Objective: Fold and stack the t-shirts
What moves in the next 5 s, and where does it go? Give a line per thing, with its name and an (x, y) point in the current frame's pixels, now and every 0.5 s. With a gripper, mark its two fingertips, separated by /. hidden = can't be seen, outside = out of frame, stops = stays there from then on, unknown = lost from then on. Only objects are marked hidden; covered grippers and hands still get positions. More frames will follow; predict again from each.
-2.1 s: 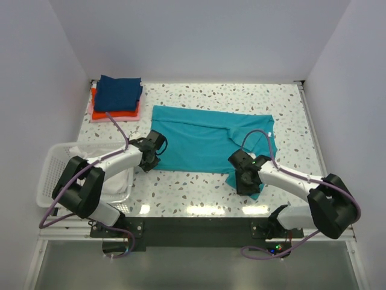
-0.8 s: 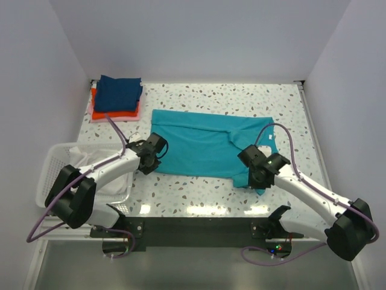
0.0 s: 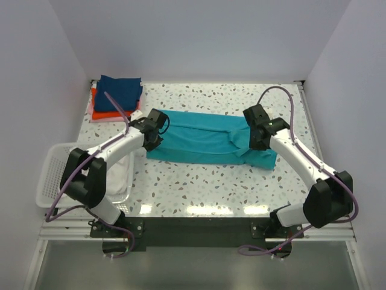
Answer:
teal t-shirt: (212, 139) (212, 137) (212, 136) (212, 135) (212, 134) (212, 134) (212, 134) (211, 134) (210, 146) (206, 153) (204, 155)
robot's left gripper: (153, 146)/(153, 146) (155, 134)/(156, 134) (157, 125)/(157, 125) (159, 122)/(159, 122) (155, 124)/(161, 121) (153, 122)/(170, 113) (167, 116)/(184, 110) (167, 131)/(184, 127) (182, 168)/(199, 162) (212, 175)/(231, 171) (198, 164)/(219, 160)
robot's right gripper: (259, 148)/(259, 148) (260, 136)/(261, 136) (258, 131)/(258, 131) (258, 129)/(258, 129) (250, 123)/(257, 122) (246, 124)/(267, 123) (239, 149)/(259, 153) (239, 140)/(257, 145) (235, 121)/(251, 125) (208, 107)/(224, 108) (206, 100)/(222, 102)

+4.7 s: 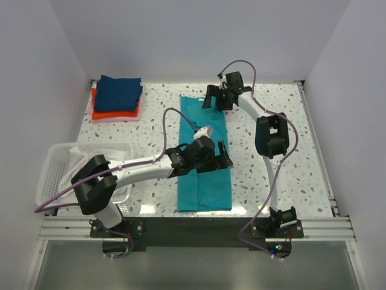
teal t-shirt: (204, 155) (204, 155) (204, 155) (204, 155) (205, 155) (205, 155) (205, 155) (204, 153) (203, 149) (203, 142) (203, 137)
robot's left gripper: (213, 168)/(232, 164) (177, 172)/(197, 168) (166, 198)/(185, 196) (175, 206)/(184, 206) (179, 209)/(181, 209) (181, 209)/(182, 209) (181, 209)/(182, 209) (181, 210)/(181, 210) (188, 195)/(189, 195) (191, 171)/(192, 170) (188, 152)/(188, 151)
robot's right gripper: (203, 107)/(218, 109) (217, 98)/(235, 100) (233, 152)/(251, 157) (234, 156)/(253, 161) (235, 163)/(254, 167) (224, 194)/(243, 194) (227, 208)/(235, 208) (228, 209)/(230, 209) (222, 192)/(223, 192) (224, 167)/(224, 167) (225, 150)/(226, 150)

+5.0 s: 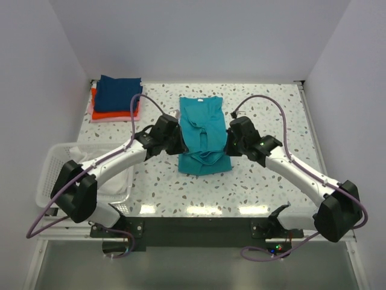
teal t-shirt: (203, 137) (203, 134) (203, 133) (203, 132) (203, 132) (203, 132) (203, 132) (203, 132) (202, 129) stops
robot's left gripper: (187, 150)/(188, 150) (186, 140)/(186, 140) (184, 137)/(185, 137) (184, 139)/(185, 139) (177, 138)/(194, 134) (168, 138)/(185, 134) (153, 164)/(171, 159) (153, 169)/(170, 164) (153, 169)/(171, 164) (153, 169)/(171, 164) (159, 169)/(176, 164)
robot's right gripper: (225, 149)/(225, 149) (225, 139)/(225, 139) (222, 135)/(223, 135) (223, 136)/(223, 136) (217, 132)/(227, 133) (213, 132)/(230, 133) (193, 153)/(209, 150) (185, 147)/(201, 145) (185, 130)/(201, 128) (184, 129)/(201, 128) (191, 119)/(209, 118)

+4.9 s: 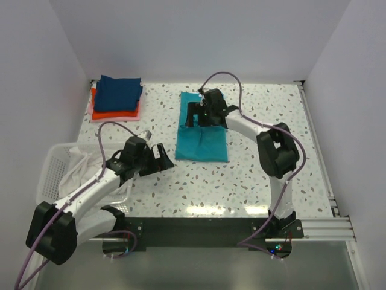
teal t-shirt: (202, 127) (202, 127) (202, 127) (202, 128) (201, 129) (200, 131) (199, 139) (199, 155) (197, 164) (197, 157) (197, 148)
robot's left gripper: (156, 170)/(173, 165) (166, 157)/(183, 152) (171, 157)/(182, 153) (177, 157)/(180, 155) (177, 158)/(177, 158) (176, 159)/(176, 159) (174, 165)/(174, 165) (174, 188)/(174, 188) (167, 199)/(167, 199) (170, 173)/(170, 173) (171, 145)/(172, 145)
robot's right gripper: (187, 124)/(203, 123) (212, 124)/(231, 125) (222, 135)/(242, 138) (224, 143)/(243, 147) (221, 158)/(234, 161) (222, 163)/(227, 164) (222, 169)/(222, 169) (225, 195)/(225, 195) (228, 202)/(229, 202) (226, 175)/(227, 175) (229, 148)/(229, 148)

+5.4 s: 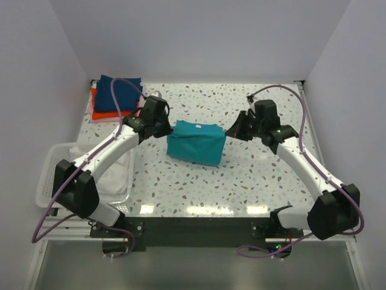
teal t-shirt: (196, 143) (198, 139) (196, 134) (196, 133) (196, 133) (196, 134) (195, 143) (190, 159) (189, 159) (189, 157) (188, 155)
robot's left gripper: (171, 131)/(171, 131) (176, 121)/(176, 121) (180, 114)/(180, 114) (170, 118)/(185, 111) (175, 116)/(191, 109) (180, 140)/(196, 135) (178, 153)/(194, 148) (171, 171)/(188, 167) (172, 149)/(189, 144) (168, 140)/(185, 134) (166, 141)/(182, 134)
robot's right gripper: (227, 133)/(227, 133) (229, 123)/(229, 123) (223, 118)/(223, 118) (217, 109)/(229, 117) (212, 117)/(227, 123) (198, 136)/(212, 140) (200, 146)/(214, 150) (205, 152)/(220, 153) (201, 146)/(216, 148) (197, 141)/(211, 144) (197, 137)/(212, 140)

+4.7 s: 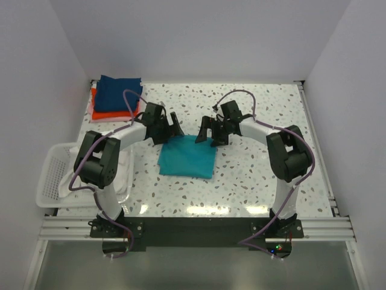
teal t-shirt: (188, 156) (188, 155) (188, 155) (189, 155) (191, 153) (187, 147) (173, 133) (157, 112) (147, 98) (141, 87) (138, 80)
robot's left gripper: (167, 141)/(183, 134) (163, 139)/(179, 132) (154, 156)/(172, 149) (161, 158)/(176, 154) (171, 155)/(174, 154) (168, 148)/(169, 148) (154, 126)/(155, 126) (140, 99)/(141, 99) (137, 84)/(138, 84) (136, 78)/(137, 78) (132, 69)/(133, 69)
robot's right gripper: (196, 142)/(211, 145) (200, 135)/(215, 138) (220, 148)/(238, 149) (230, 155)/(249, 156) (233, 158)/(253, 159) (236, 158)/(256, 159) stops

